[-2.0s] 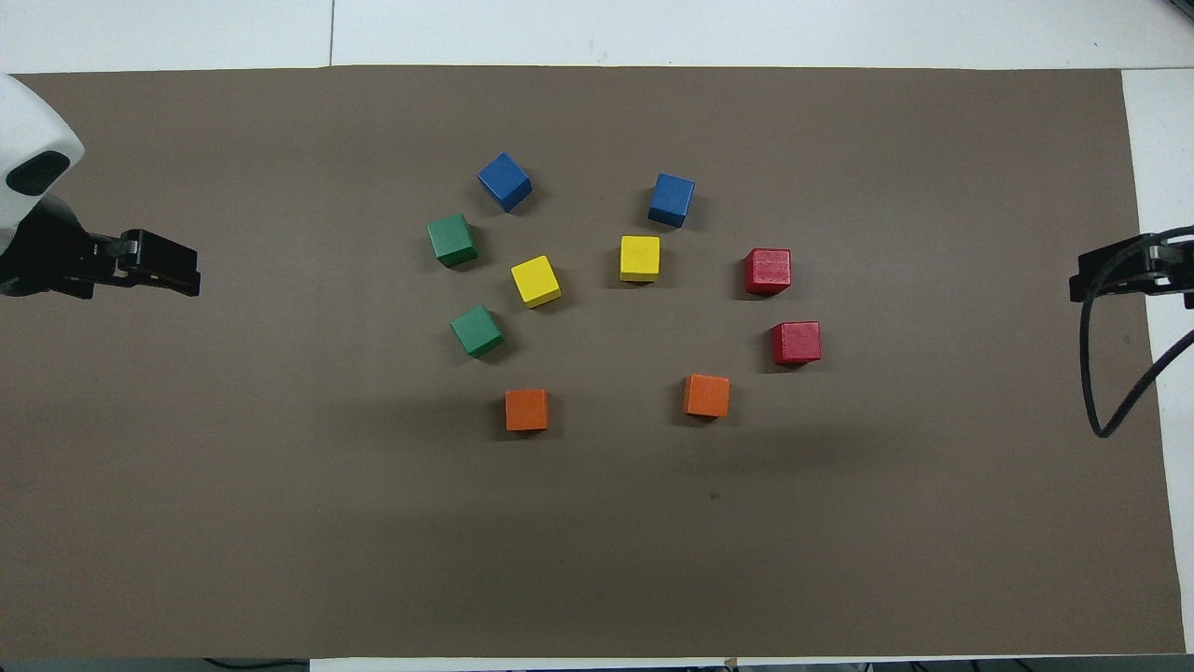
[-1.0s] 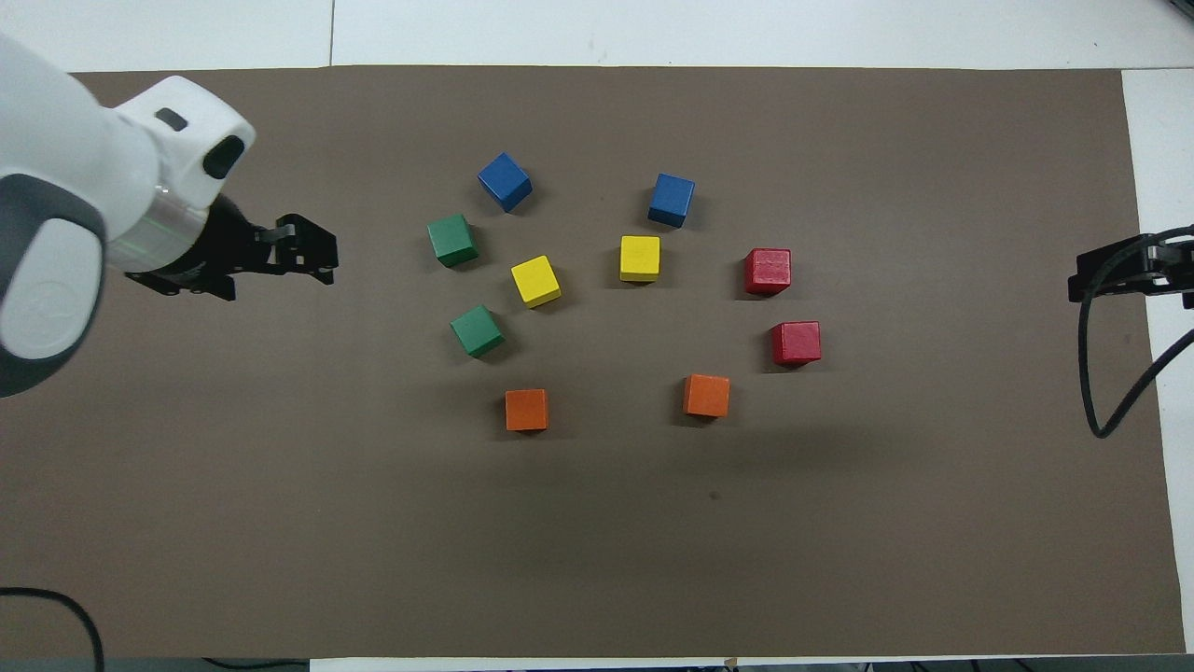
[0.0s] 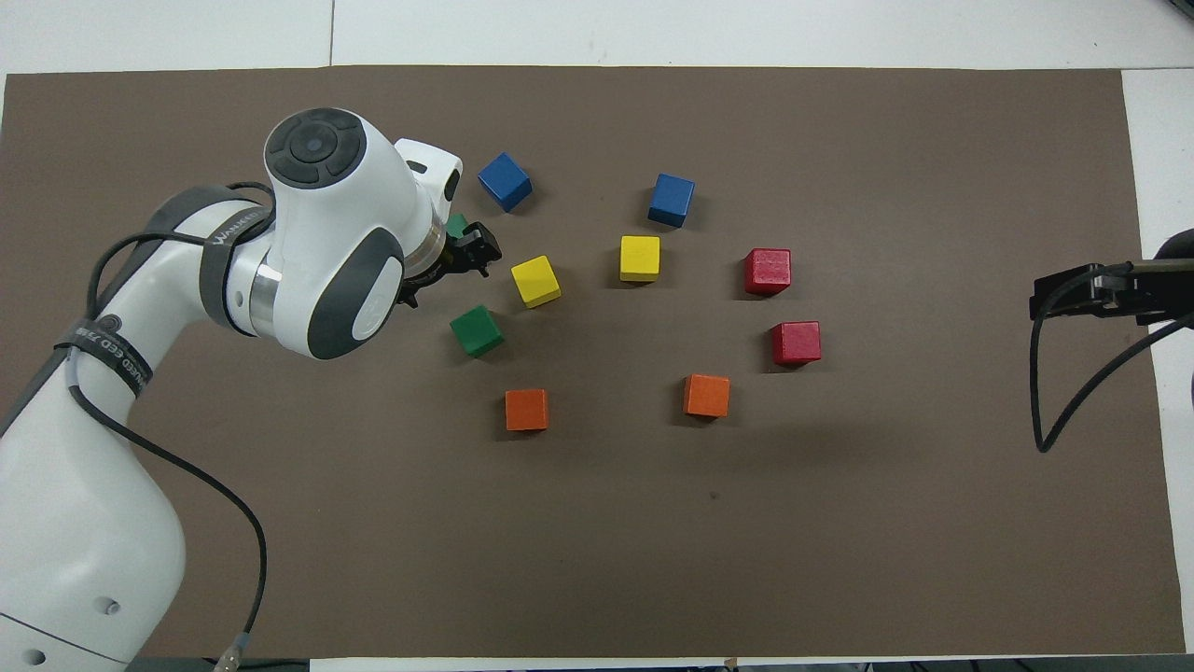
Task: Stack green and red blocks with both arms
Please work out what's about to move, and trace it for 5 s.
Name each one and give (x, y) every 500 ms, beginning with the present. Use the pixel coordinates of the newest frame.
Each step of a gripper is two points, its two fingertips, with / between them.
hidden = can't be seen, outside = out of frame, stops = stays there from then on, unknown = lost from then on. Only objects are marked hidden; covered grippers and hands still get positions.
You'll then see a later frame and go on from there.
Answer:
green block: (478, 332) (478, 332) (478, 332) (476, 333) (451, 329) (345, 309) (244, 295) (221, 288) (221, 290) (225, 294) (232, 298)
robot's left gripper: (478, 266)/(413, 295) (493, 293)/(432, 322) (501, 306)/(441, 335) (502, 315)/(443, 344) (483, 320)/(447, 335) (363, 303)/(320, 309) (257, 291)/(215, 290) (239, 290)/(201, 285) (237, 285)/(199, 284) (243, 292)/(205, 293) (257, 293)/(198, 295)
robot's right gripper: (1138, 313)/(1038, 308) (1137, 314)/(1037, 309) (1137, 314)/(1037, 309) (1137, 314)/(1036, 309) (1128, 317)/(1029, 314) (982, 308)/(894, 305) (908, 292)/(832, 292) (854, 289)/(783, 290) (838, 306)/(771, 307) (824, 316)/(758, 319) (827, 328)/(762, 331)

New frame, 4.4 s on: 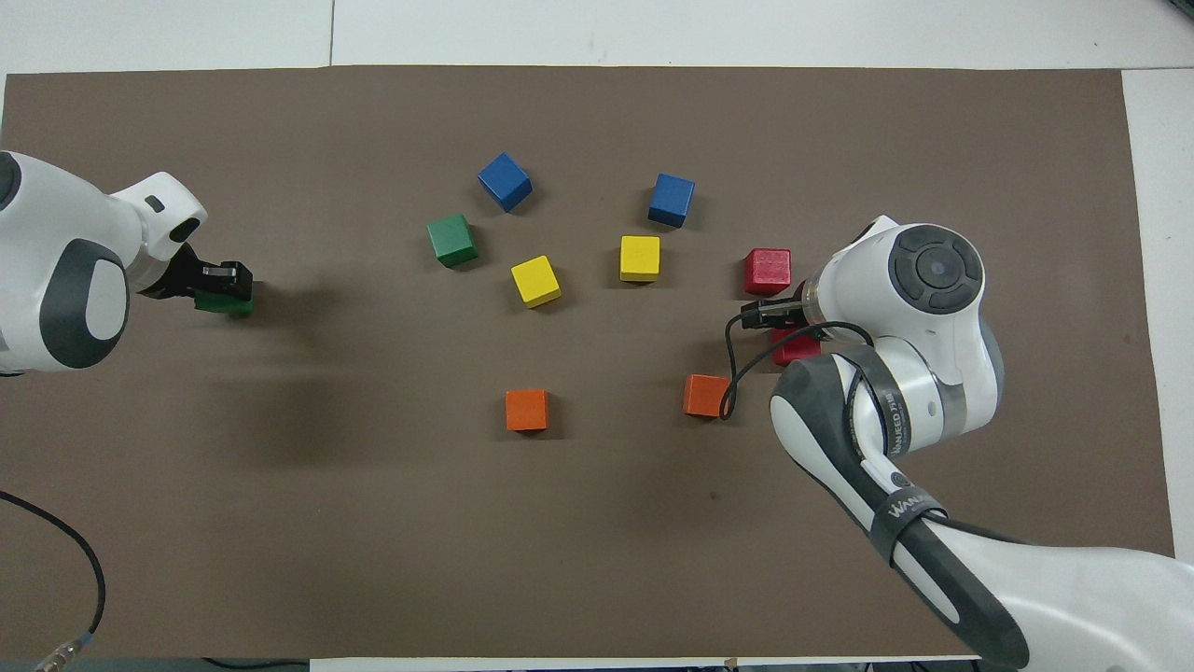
green block: (451, 241) (451, 241) (451, 241) (451, 241) (451, 241) (451, 241) (451, 241) (451, 241) (451, 241) (446, 247) (344, 241)
red block: (797, 343) (797, 343) (797, 343) (797, 343) (799, 342) (856, 324) (929, 306) (954, 304) (942, 304) stops
robot's left gripper: (241, 290)/(203, 291) (254, 294)/(203, 296) (252, 253)/(183, 257) (370, 221)/(302, 238) (453, 213)/(391, 240) (467, 214)/(406, 240) (473, 218)/(413, 243) (473, 214)/(414, 239) (476, 218)/(419, 242) (463, 233)/(429, 247) (370, 230)/(330, 240)
robot's right gripper: (825, 314)/(759, 318) (827, 327)/(761, 330) (827, 329)/(762, 332) (826, 331)/(761, 334) (810, 334)/(773, 334) (854, 314)/(815, 313) (983, 299)/(943, 300) (974, 294)/(935, 295) (961, 291)/(923, 293) stops

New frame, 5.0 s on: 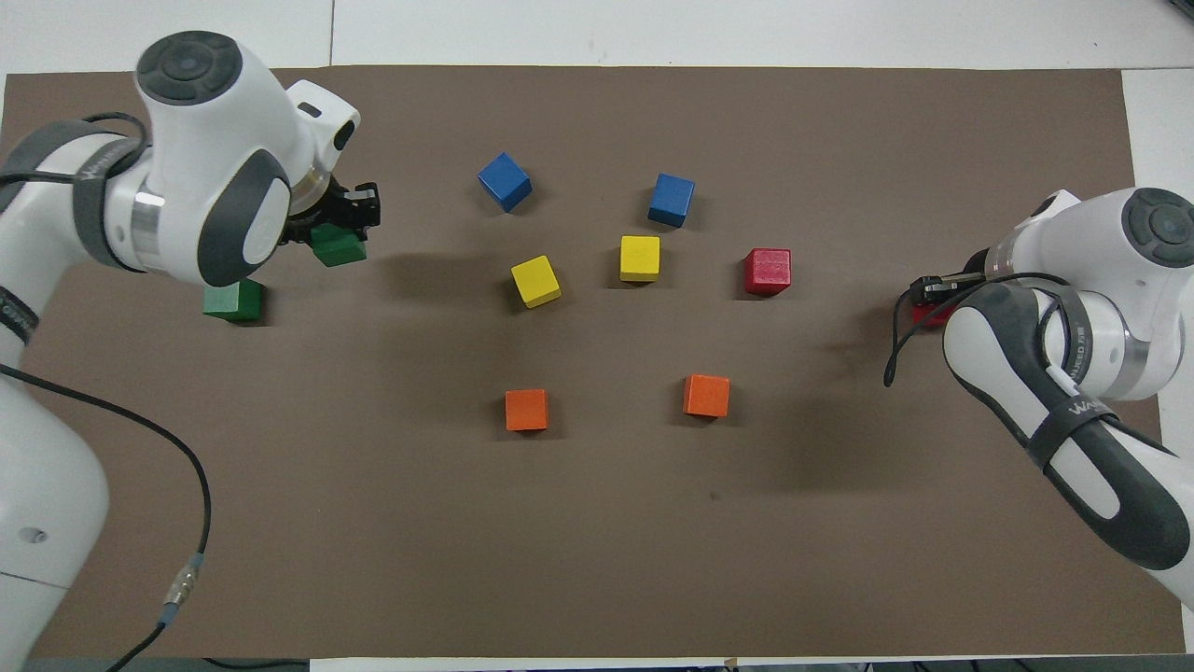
green block: (336, 241) (227, 258) (181, 272) (197, 280) (200, 279) (200, 281) (200, 283) stops
robot's left gripper: (359, 231)/(318, 240) (244, 257)/(200, 257) (207, 266)/(165, 265) (220, 275)/(180, 277) (223, 272)/(183, 272) (224, 275)/(184, 275) (221, 277)/(181, 278) (224, 280)/(184, 280) (225, 281)/(186, 281) (226, 281)/(187, 281) (235, 279)/(173, 279)
robot's right gripper: (955, 295)/(918, 297) (957, 296)/(916, 298) (977, 283)/(911, 286) (1001, 225)/(922, 236) (951, 207)/(872, 216) (860, 192)/(785, 196) (820, 224)/(752, 224) (822, 249)/(755, 249) (808, 257)/(742, 258) (804, 266)/(740, 267) (788, 276)/(732, 276)

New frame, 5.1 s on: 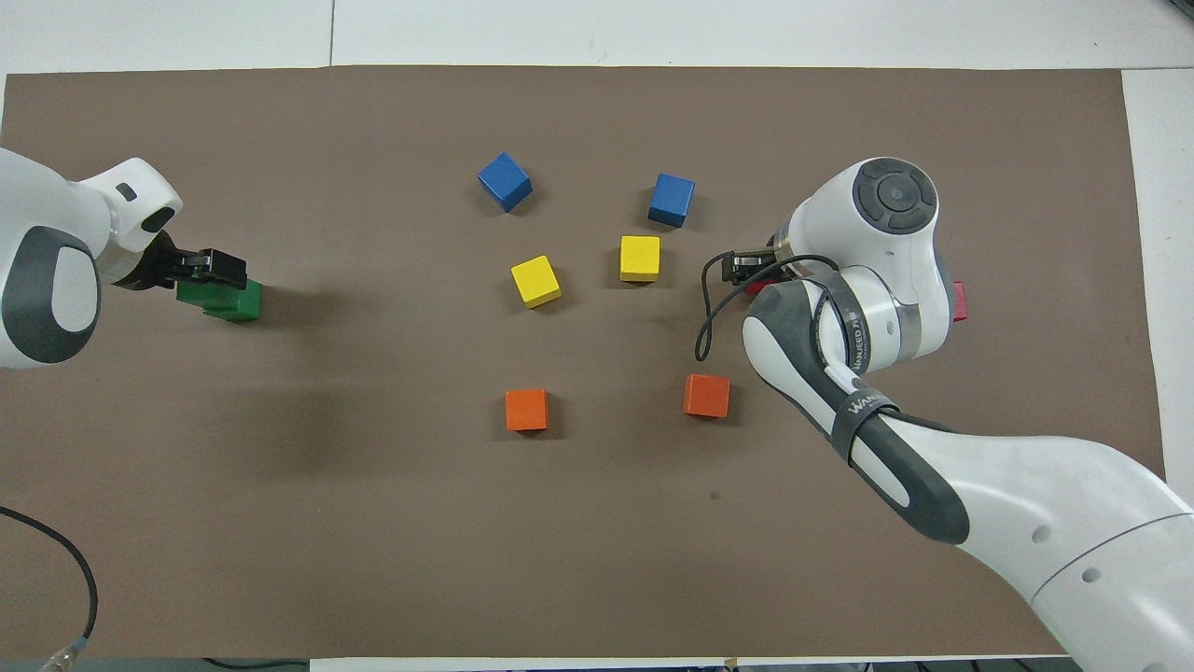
red block: (767, 271) (777, 269) (819, 222) (923, 217) (947, 268) (964, 285) (960, 290) stops
robot's left gripper: (236, 278)/(169, 279) (233, 277)/(164, 278) (188, 275)/(109, 275) (147, 328)/(52, 324) (151, 331)/(55, 327) (158, 323)/(63, 320) (166, 308)/(70, 310) (193, 306)/(98, 305) stops
robot's right gripper: (789, 276)/(737, 275) (791, 271)/(754, 270) (840, 226)/(799, 222) (949, 217)/(906, 218) (957, 271)/(916, 272) (977, 287)/(937, 290) (972, 295)/(931, 297) stops

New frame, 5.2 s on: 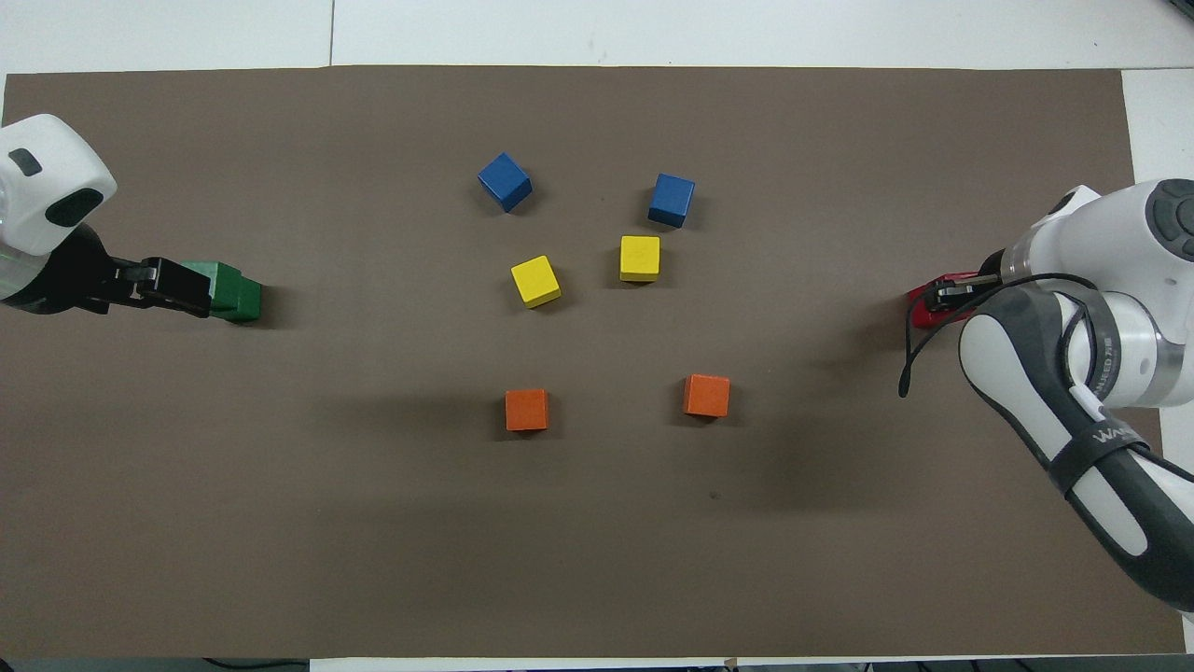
robot's right gripper: (972, 300)/(933, 302) (970, 299)/(930, 302) (970, 298)/(930, 301) (970, 298)/(930, 301) (982, 296)/(922, 300) (990, 292)/(921, 297) (997, 279)/(927, 284) (998, 278)/(928, 283) (1015, 248)/(941, 253) (1083, 238)/(993, 247) (1146, 269)/(1042, 279)

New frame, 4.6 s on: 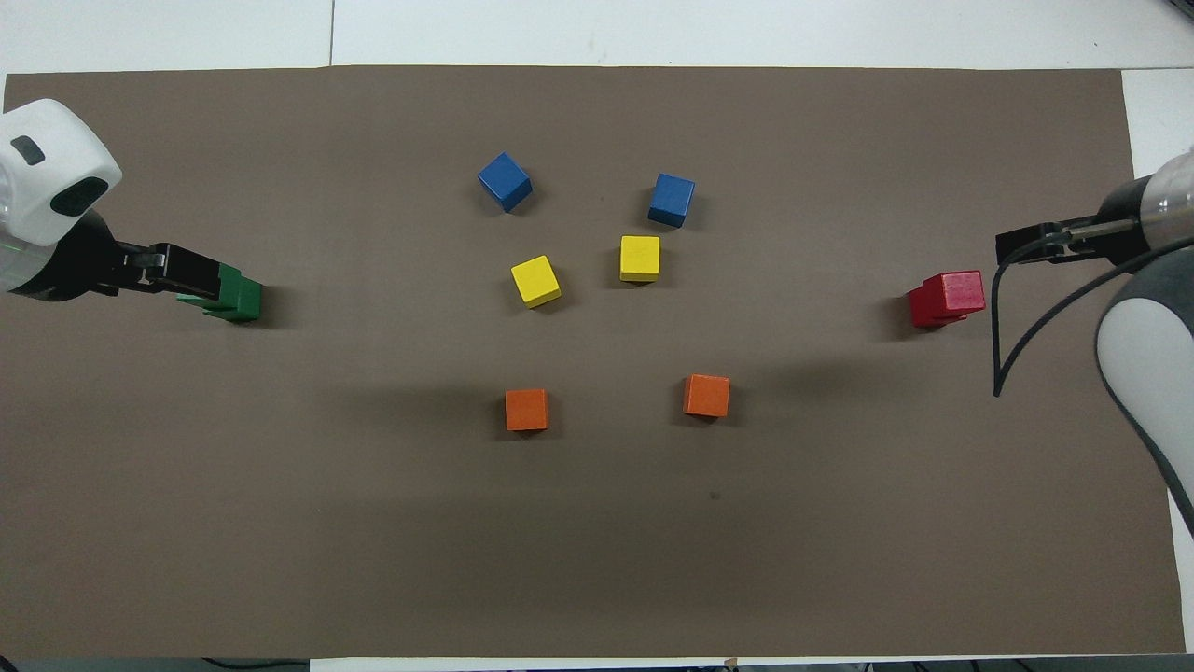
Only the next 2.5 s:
robot's right gripper: (1095, 243)/(1002, 252) (1148, 273)/(1045, 282) (1181, 303)/(1074, 310) outside/(1087, 309) stops

